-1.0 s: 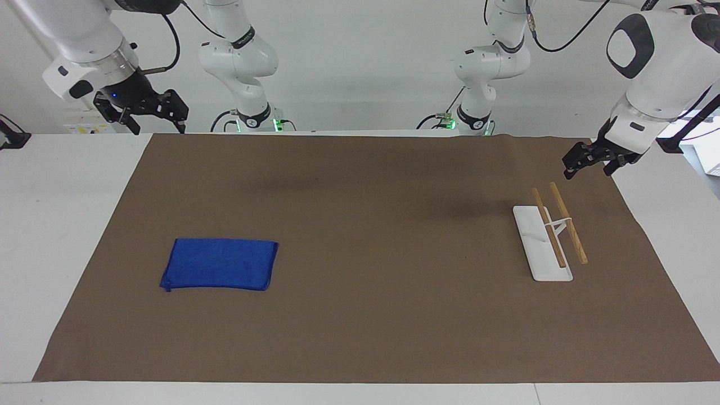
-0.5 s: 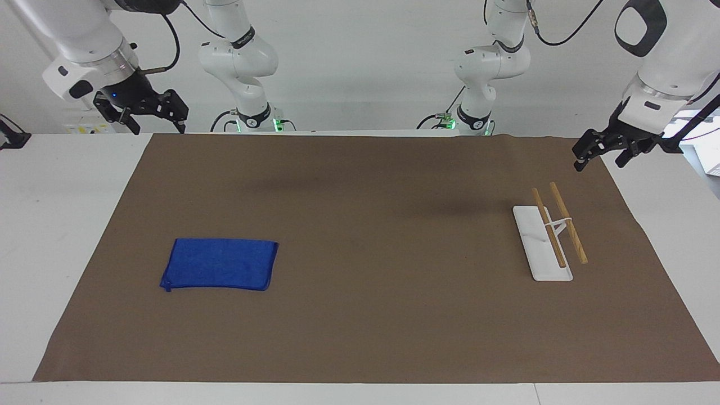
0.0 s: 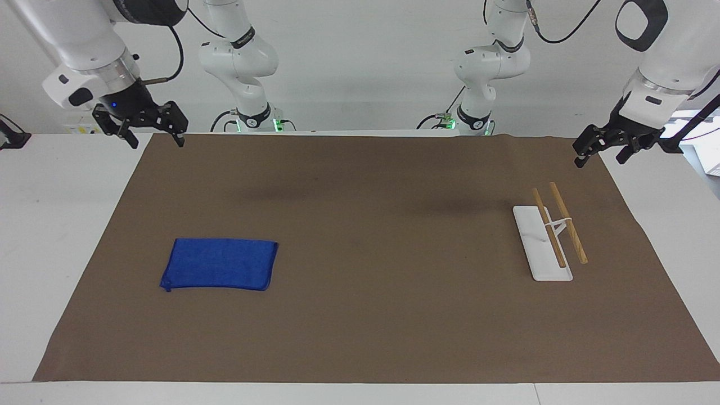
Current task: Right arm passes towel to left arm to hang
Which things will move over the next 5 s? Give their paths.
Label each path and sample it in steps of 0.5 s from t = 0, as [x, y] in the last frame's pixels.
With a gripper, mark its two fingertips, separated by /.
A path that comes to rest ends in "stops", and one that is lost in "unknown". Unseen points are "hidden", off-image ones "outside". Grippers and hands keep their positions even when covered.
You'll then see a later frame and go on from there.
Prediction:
blue towel: [219, 263] [219, 263] [219, 263] [219, 263] [226, 262] [266, 260] [338, 248] [411, 231] [434, 216] stops
robot's left gripper: [583, 164]/[621, 160] [582, 163]/[621, 159] [582, 163]/[621, 159] [582, 163]/[621, 159] [582, 163]/[621, 159] [582, 163]/[621, 159] [566, 157]/[604, 154] [491, 173]/[521, 165] [465, 212]/[480, 196] [457, 222]/[465, 205] [457, 216]/[458, 214]
robot's right gripper: [138, 148]/[180, 146] [178, 217]/[214, 214] [204, 249]/[228, 247] [209, 252]/[230, 250] [221, 251]/[223, 250] [255, 243]/[258, 243] [336, 229]/[338, 229] [412, 214]/[413, 214] [436, 198]/[438, 198] stops

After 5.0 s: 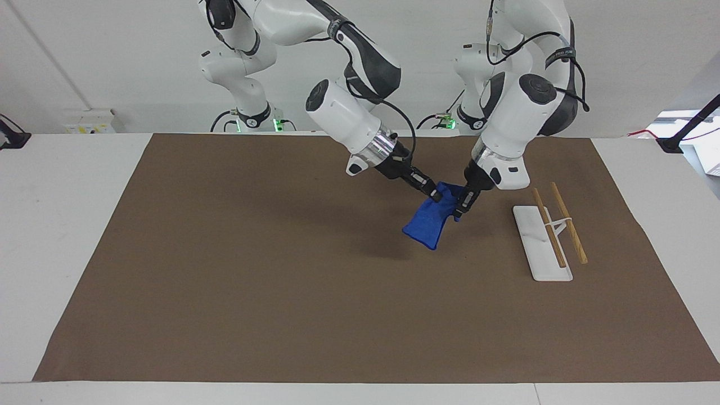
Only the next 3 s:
blue towel: [432, 217] [433, 216] [496, 226] [545, 229] [573, 232] [577, 236] [566, 243]
robot's left gripper: [458, 215]/[458, 215] [459, 216]/[459, 215] [508, 208]/[508, 208] [592, 213]/[592, 212] [637, 213]/[637, 213] [626, 218]/[626, 217] [628, 223]/[626, 210]
robot's right gripper: [437, 199]/[439, 200] [437, 199]/[439, 200] [409, 208]/[432, 210] [302, 244]/[336, 241] [232, 213]/[271, 210] [147, 144]/[191, 147] [141, 128]/[185, 129]

